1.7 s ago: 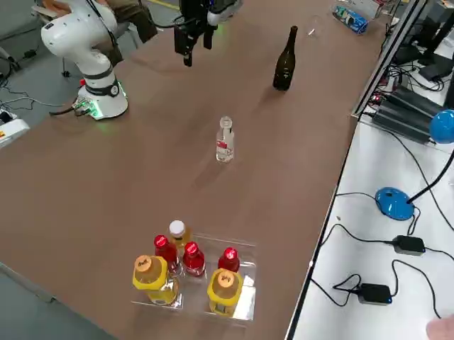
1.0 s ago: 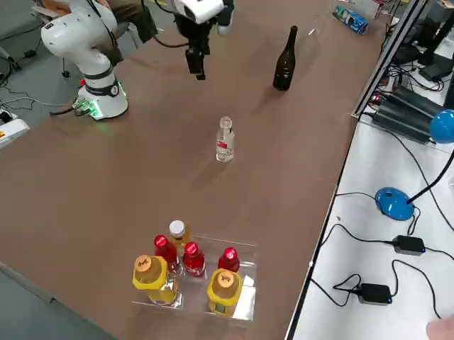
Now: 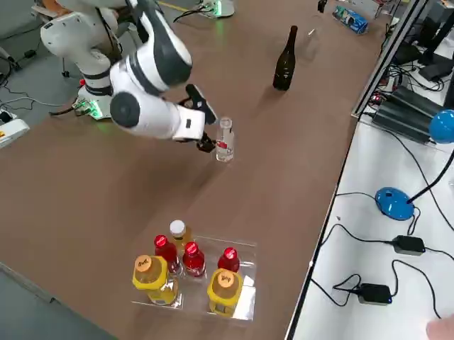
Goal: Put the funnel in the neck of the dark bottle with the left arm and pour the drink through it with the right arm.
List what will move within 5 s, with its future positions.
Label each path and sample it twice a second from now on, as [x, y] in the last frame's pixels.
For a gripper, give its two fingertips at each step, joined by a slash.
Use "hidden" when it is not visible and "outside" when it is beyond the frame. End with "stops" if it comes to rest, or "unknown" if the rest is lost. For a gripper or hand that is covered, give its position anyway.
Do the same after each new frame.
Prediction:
clear funnel: [314, 27] [314, 27] [314, 27] [315, 26] [319, 21] [323, 13] [331, 5] [317, 3] [302, 2] [294, 2] [297, 3]
robot's left gripper: [325, 14]/[332, 1] [320, 25]/[327, 13] [322, 22]/[326, 15] [322, 20]/[323, 17] [327, 14]/[327, 13] [332, 6]/[332, 5] outside outside outside outside outside
robot's right gripper: [215, 144]/[201, 123] [222, 156]/[206, 139] [226, 154]/[209, 140] [231, 153]/[213, 141] [232, 153]/[214, 142] [235, 151]/[217, 141] [238, 147]/[220, 138] [239, 147]/[223, 139] stops

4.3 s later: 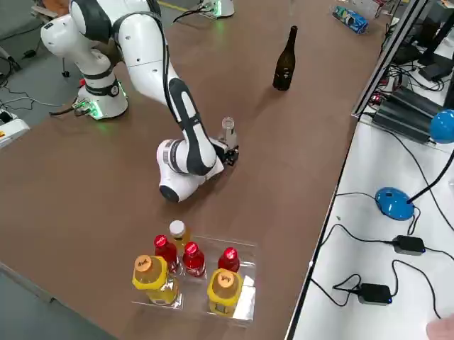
clear plastic bottle with red label: [227, 142] [227, 141] [227, 140] [227, 135] [228, 121] [226, 118] [227, 108] [230, 96] [240, 87] [250, 72] [259, 55]
clear funnel: [292, 2] [296, 3] [299, 3] [301, 6] [301, 8] [299, 11] stops
robot's left gripper: outside outside [305, 1]/[305, 0] [307, 2]/[307, 2] [308, 5]/[308, 5] [306, 6]/[308, 6] [307, 1]/[311, 0] outside outside outside outside/[322, 11]
robot's right gripper: [239, 147]/[226, 140] [238, 145]/[226, 139] [237, 145]/[226, 139] [237, 141]/[225, 134] [237, 130]/[225, 122] [233, 131]/[221, 122] [233, 123]/[221, 112] [234, 113]/[223, 100] [241, 100]/[233, 85] [257, 81]/[251, 66] [260, 67]/[255, 52]

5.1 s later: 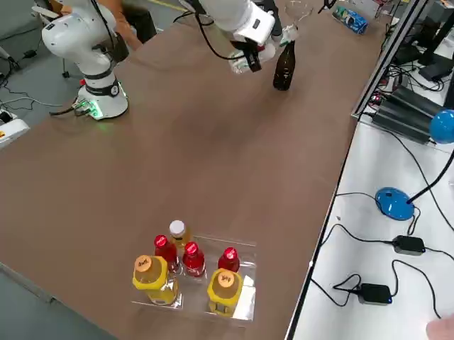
clear plastic bottle with red label: [261, 52] [260, 37] [258, 22] [259, 15] [259, 9] [258, 5] [256, 2] [254, 1] [251, 0] [259, 0] [275, 1]
robot's left gripper: outside/[322, 12] [300, 8]/[315, 21] [294, 14]/[309, 25] [291, 16]/[307, 27] [288, 20]/[304, 29] [288, 23]/[303, 31] [288, 23]/[302, 30] [289, 25]/[298, 31] [290, 25]/[297, 29] stops
robot's right gripper: [258, 66]/[254, 50] [254, 52]/[252, 37] [252, 35]/[252, 22] [252, 27]/[253, 15] [252, 20]/[254, 9] [251, 15]/[253, 5] [251, 8]/outside [249, 3]/outside outside outside [252, 0]/outside

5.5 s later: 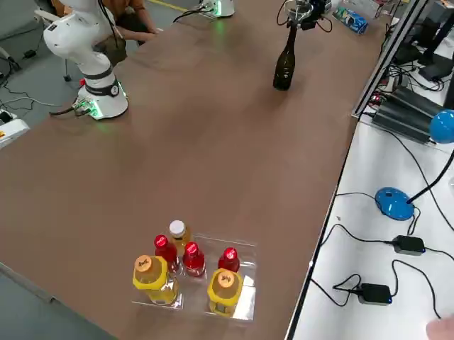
clear plastic bottle with red label: [291, 1] [289, 1] [288, 1] [287, 1] [288, 1] [289, 1] [286, 1] [284, 1] [286, 12] [292, 32] [297, 51]
robot's left gripper: [291, 25]/[295, 27] [291, 25]/[295, 27] [291, 25]/[295, 27] [291, 25]/[295, 27] [291, 25]/[295, 27] [291, 25]/[295, 27] [292, 25]/[296, 27] [292, 25]/[296, 27] [287, 21]/[300, 28] [292, 19]/[308, 27] [308, 18]/[323, 23]
robot's right gripper: outside outside outside outside outside outside outside outside [283, 21]/[286, 14] [295, 41]/[294, 32] [293, 70]/[288, 59]

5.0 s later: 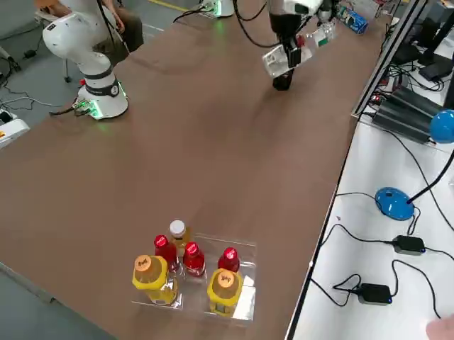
clear plastic bottle with red label: [297, 51] [273, 74] [249, 97] [229, 116] [224, 117] [219, 119] stops
robot's left gripper: [308, 18]/[323, 23] outside/[343, 5] outside outside outside outside outside outside stops
robot's right gripper: [293, 70]/[288, 59] [274, 106]/[265, 95] [250, 127]/[239, 120] [238, 124]/[228, 120] [231, 122]/[220, 118] [229, 124]/[219, 119] [229, 124]/[219, 119] [229, 125]/[218, 119] [231, 126]/[216, 118] [232, 128]/[214, 118] [229, 133]/[212, 122]

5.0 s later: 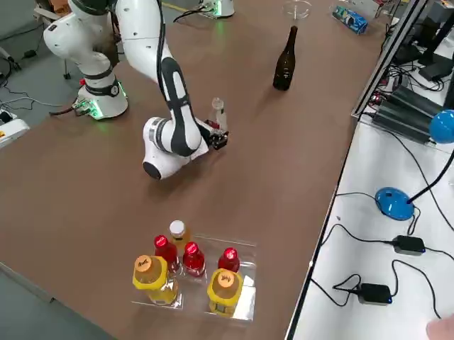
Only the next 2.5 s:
robot's right gripper: [229, 133]/[212, 122] [225, 133]/[208, 121] [216, 125]/[199, 106] [207, 107]/[198, 79] [204, 90]/[209, 61] [191, 54]/[208, 36]

